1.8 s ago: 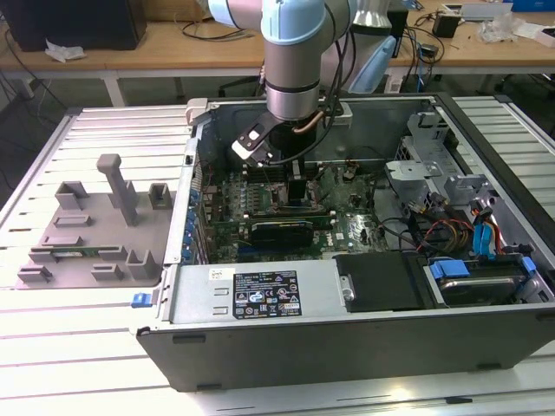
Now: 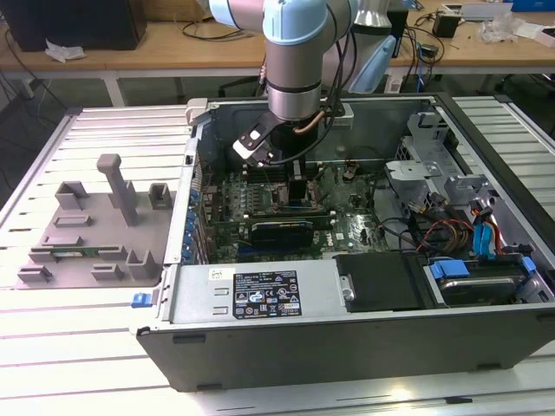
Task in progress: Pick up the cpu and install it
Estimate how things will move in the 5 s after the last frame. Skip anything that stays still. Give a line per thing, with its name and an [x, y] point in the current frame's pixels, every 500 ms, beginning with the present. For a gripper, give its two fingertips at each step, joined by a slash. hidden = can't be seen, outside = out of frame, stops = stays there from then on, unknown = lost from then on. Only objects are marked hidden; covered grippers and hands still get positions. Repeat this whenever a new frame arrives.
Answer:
gripper: [296, 207]/[293, 190] [296, 207]/[293, 190] [296, 208]/[293, 189] [296, 207]/[293, 187] [297, 203]/[293, 184] [296, 202]/[294, 186] [295, 197]/[295, 192] stops

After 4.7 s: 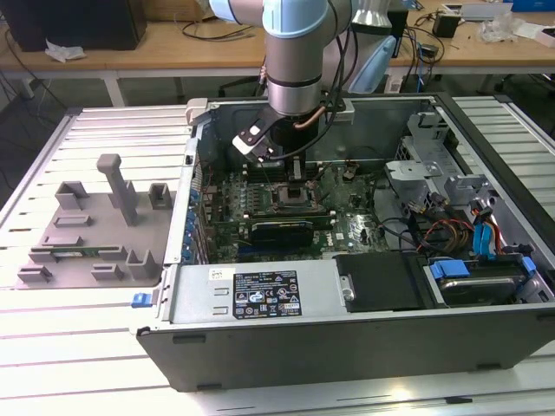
gripper: [294, 197]/[294, 197] [294, 197]/[294, 196] [295, 192]/[295, 192] [295, 183]/[295, 183] [296, 170]/[296, 170] [296, 168]/[296, 168] [296, 168]/[296, 168] [296, 168]/[296, 168] [296, 168]/[296, 167] [296, 166]/[296, 166] [301, 166]/[301, 165]

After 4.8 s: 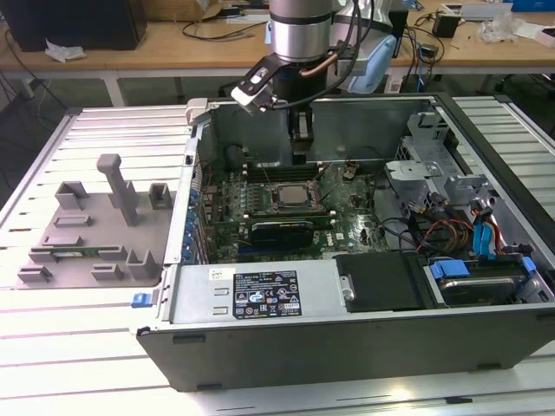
gripper: [298, 166]/[298, 166] [306, 165]/[306, 165] [311, 165]/[311, 165] [319, 165]/[319, 165] [330, 164]/[330, 164] [339, 164]/[339, 164] [346, 165]/[346, 165] [349, 166]/[349, 165] [349, 166]/[349, 166] [350, 168]/[350, 168] [349, 173]/[349, 173]

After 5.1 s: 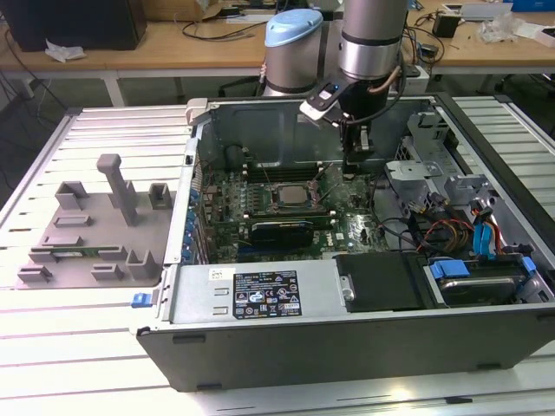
metal CPU socket retention frame: [325, 183] [325, 183] [323, 182] [318, 181] [312, 181] [301, 190] [294, 195] stops
gripper: [348, 174]/[348, 174] [345, 177]/[345, 177] [340, 178]/[340, 177] [330, 178]/[330, 178] [321, 179]/[321, 178] [314, 179]/[314, 179] [314, 179]/[314, 179] [311, 181]/[311, 181] [309, 183]/[309, 183] [302, 186]/[302, 186] [299, 188]/[299, 188]

